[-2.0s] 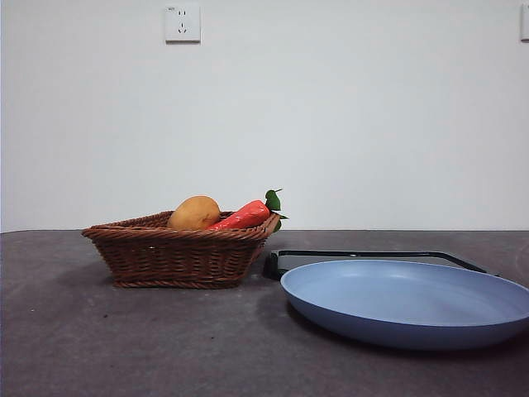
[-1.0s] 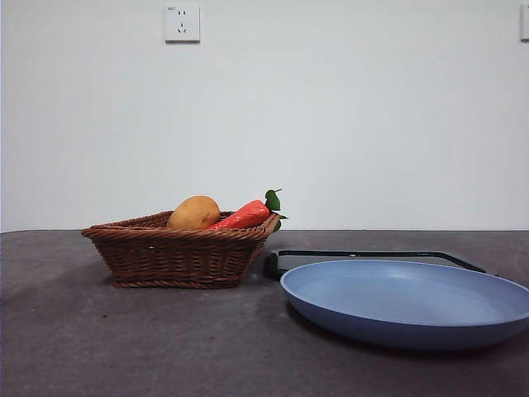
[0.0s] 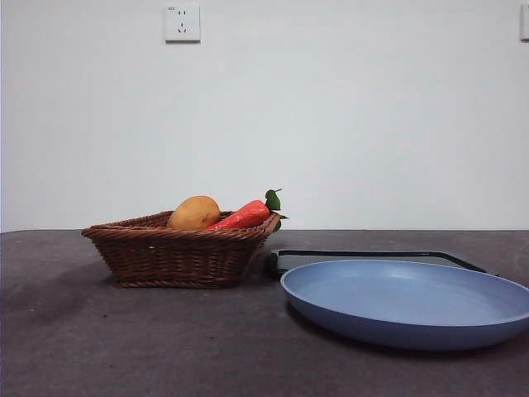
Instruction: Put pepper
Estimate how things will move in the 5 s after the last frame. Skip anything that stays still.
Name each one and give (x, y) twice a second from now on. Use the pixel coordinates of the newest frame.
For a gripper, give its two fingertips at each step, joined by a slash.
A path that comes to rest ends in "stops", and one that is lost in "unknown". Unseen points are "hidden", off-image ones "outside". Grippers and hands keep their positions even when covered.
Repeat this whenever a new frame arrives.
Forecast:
blue plate: (410, 304) (410, 304) (410, 304) (405, 304) (409, 277) (433, 183) (452, 127) (451, 128) (451, 127) (438, 142) (389, 200)
left gripper: outside outside outside outside outside (100, 122)/(139, 101) (160, 208)/(197, 209) (161, 252)/(196, 254) (164, 257)/(191, 259) (184, 222)/(204, 227) (242, 110)/(275, 117)
right gripper: outside (500, 155)/(527, 163) (480, 277)/(523, 288) (485, 292)/(503, 298) (494, 265)/(503, 270) (514, 183)/(523, 189) outside outside outside outside (477, 199)/(486, 203)

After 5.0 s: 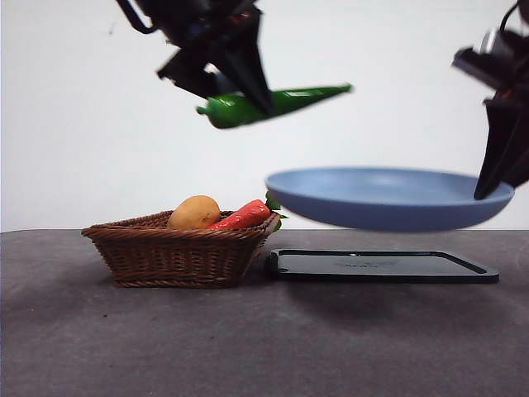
blue plate: (389, 199) (378, 217) (377, 213) (391, 198) (385, 225) (378, 254) stops
green pepper: (271, 104) (335, 190) (346, 198) (371, 188) (373, 218) (367, 246) stops
left gripper: (240, 106)/(272, 113) (304, 193)/(332, 203) (296, 187)/(332, 196) (239, 29)/(276, 37) outside outside outside outside outside outside outside
right gripper: (478, 198)/(487, 203) (468, 210)/(477, 214) (467, 207)/(476, 212) (471, 194)/(480, 199) (454, 222)/(462, 226) (442, 250)/(452, 255) (448, 134)/(472, 145) outside outside outside outside

